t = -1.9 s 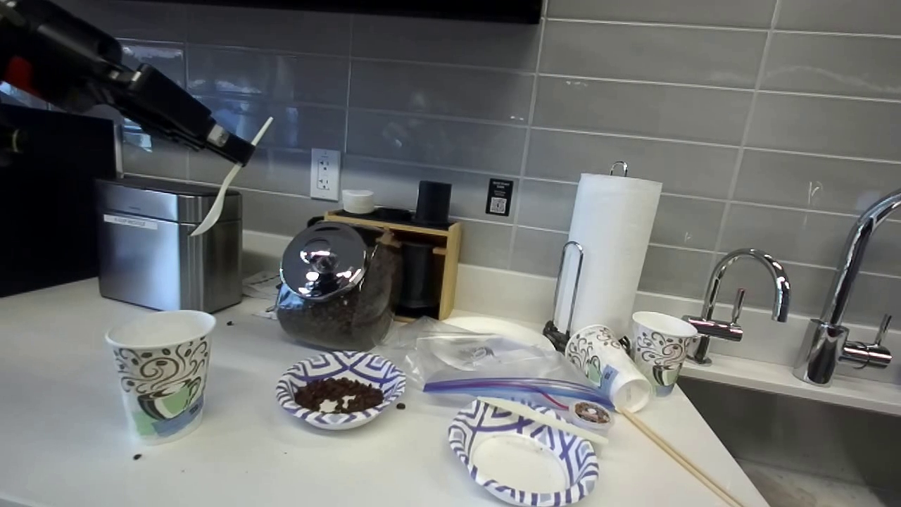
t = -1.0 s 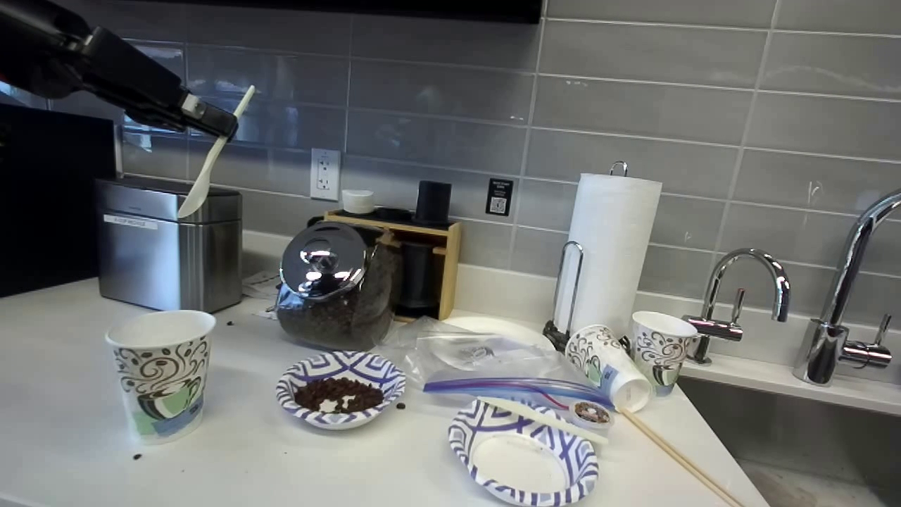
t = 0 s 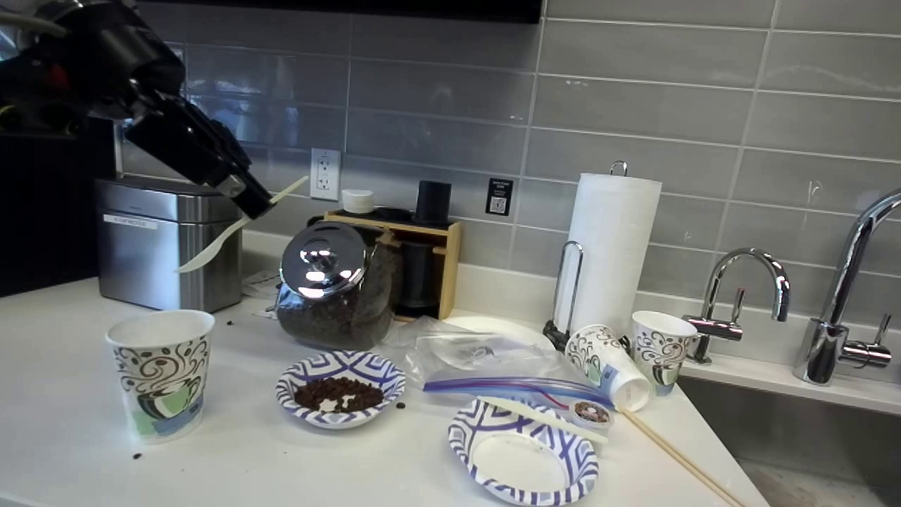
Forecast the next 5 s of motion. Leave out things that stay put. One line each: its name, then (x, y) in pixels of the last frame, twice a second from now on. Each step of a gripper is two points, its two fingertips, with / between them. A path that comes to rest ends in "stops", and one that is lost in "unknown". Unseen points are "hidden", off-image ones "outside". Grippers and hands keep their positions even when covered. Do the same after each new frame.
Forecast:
white plastic spoon: (234, 231) (207, 270) (221, 310) (233, 347) (247, 393) (263, 441) (277, 468) (286, 499) stops
gripper: (267, 209)/(271, 208) (242, 260)/(250, 256) (256, 312)/(266, 304) (271, 338)/(281, 330) (305, 406)/(313, 395) (303, 460)/(311, 448) (317, 482)/(324, 470) outside/(338, 487) outside/(357, 460) (359, 475)/(366, 401) (349, 366)/(321, 322)

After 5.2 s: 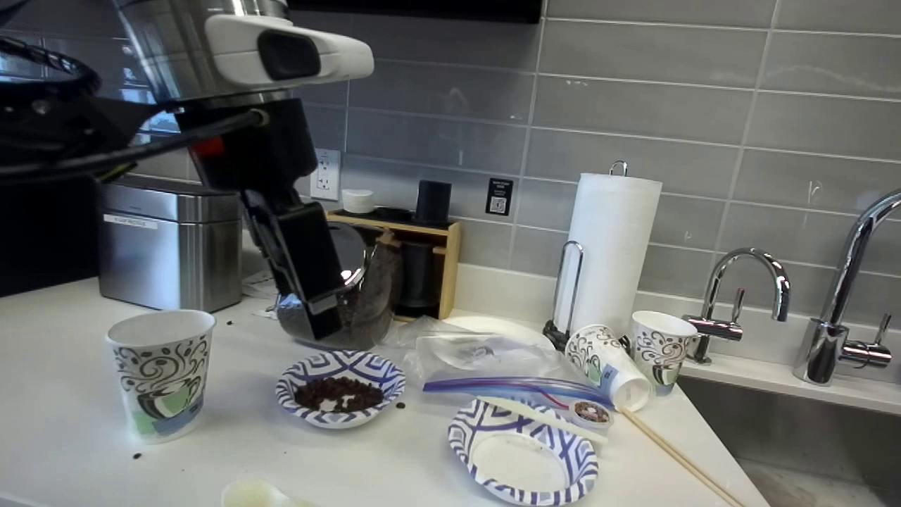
patterned paper cup: (162, 373) (162, 373) (162, 373) (163, 373) (166, 373) (186, 357) (226, 327) (270, 305) (303, 296) (338, 287) (401, 278)
gripper: (329, 332)/(293, 295) (274, 314)/(223, 283) (258, 327)/(198, 298) (251, 347)/(189, 319) (238, 360)/(204, 345) (224, 342)/(221, 340) (256, 303)/(254, 302) (321, 271)/(318, 271) (355, 245)/(352, 246) (356, 245)/(353, 246) (406, 238)/(403, 240)

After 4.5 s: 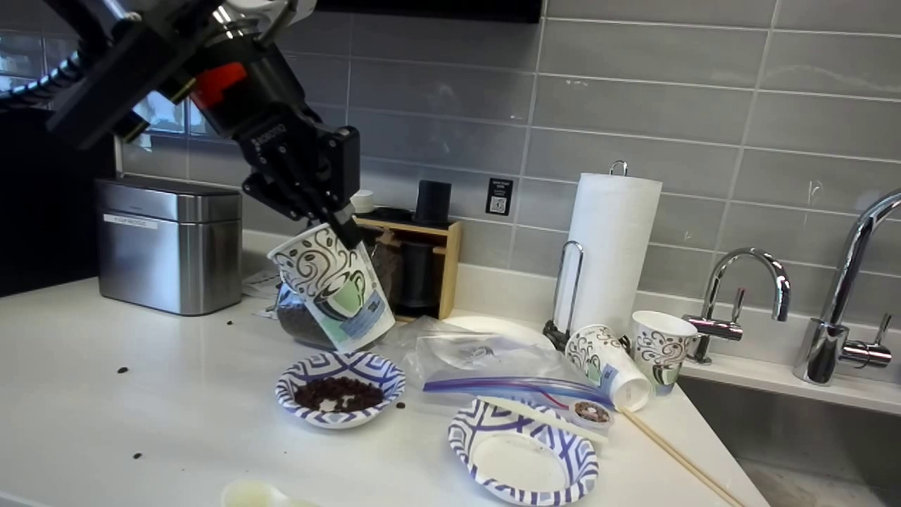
patterned paper cup: (334, 287) (397, 279) (455, 271) (481, 269) (516, 267) (568, 253) (612, 273) (615, 282) (617, 258) (631, 232) (641, 209)
gripper: (356, 245)/(353, 246) (400, 239)/(397, 241) (472, 216)/(469, 219) (483, 212)/(480, 215) (520, 205)/(517, 209) (557, 179)/(555, 183) (586, 216)/(584, 220) (590, 220)/(587, 224) (582, 202)/(580, 206) (588, 184)/(587, 189) (590, 160)/(590, 165)

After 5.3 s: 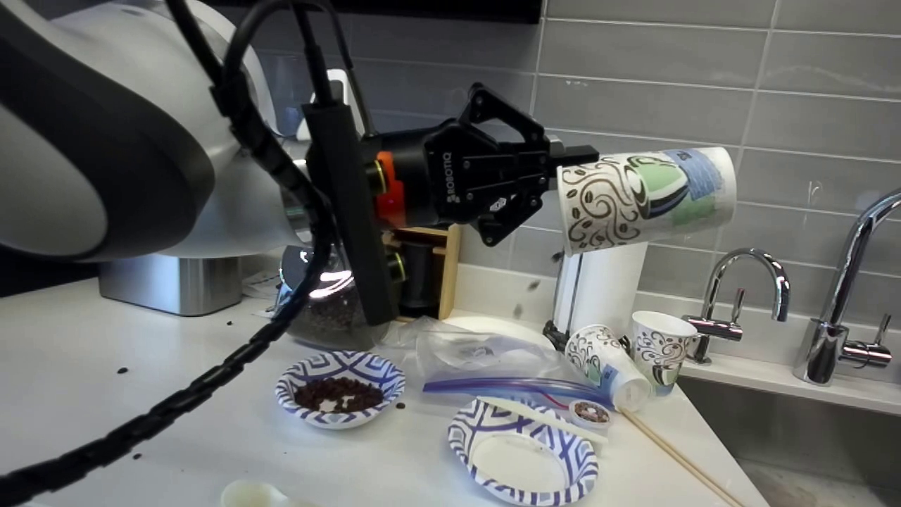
patterned paper cup: (643, 199) (643, 192) (645, 179) (653, 215) (657, 252) (615, 283) (517, 287) (406, 331) (313, 315) (265, 291) (231, 303)
few dark coffee beans: (535, 286) (534, 475) (514, 469) stops
gripper: (590, 155)/(590, 159) (588, 152)/(587, 156) (588, 141)/(588, 146) (589, 142)/(589, 146) (620, 200)/(618, 204) (612, 223)/(608, 226) (539, 235)/(535, 236) (428, 318)/(424, 318) (364, 258)/(361, 257) (299, 253)/(296, 253) (262, 273)/(259, 272)

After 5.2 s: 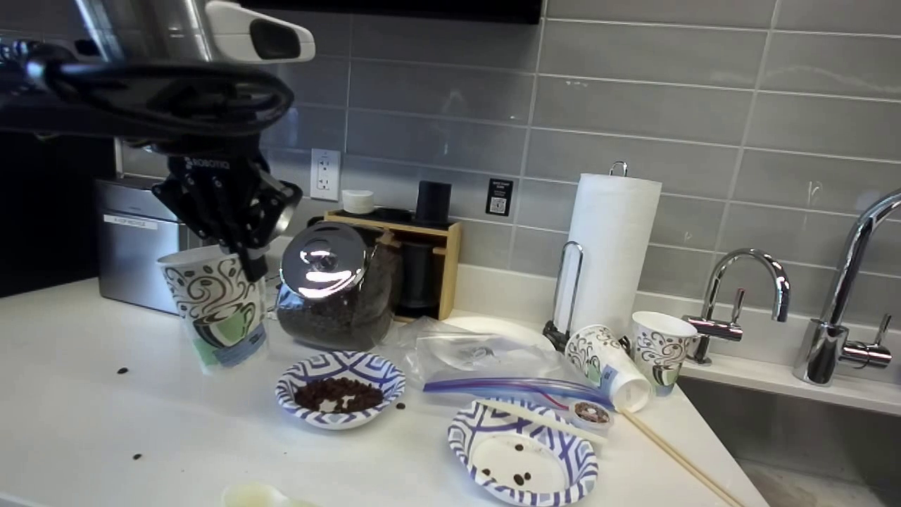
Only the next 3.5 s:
patterned paper cup: (217, 307) (187, 333) (181, 370) (184, 387) stops
gripper: (257, 277)/(254, 277) (227, 308)/(223, 308) (221, 347)/(217, 346) (240, 359)/(203, 350) (274, 333)/(196, 316) (286, 329)/(199, 312) (311, 308)/(213, 300) (319, 278)/(222, 272)

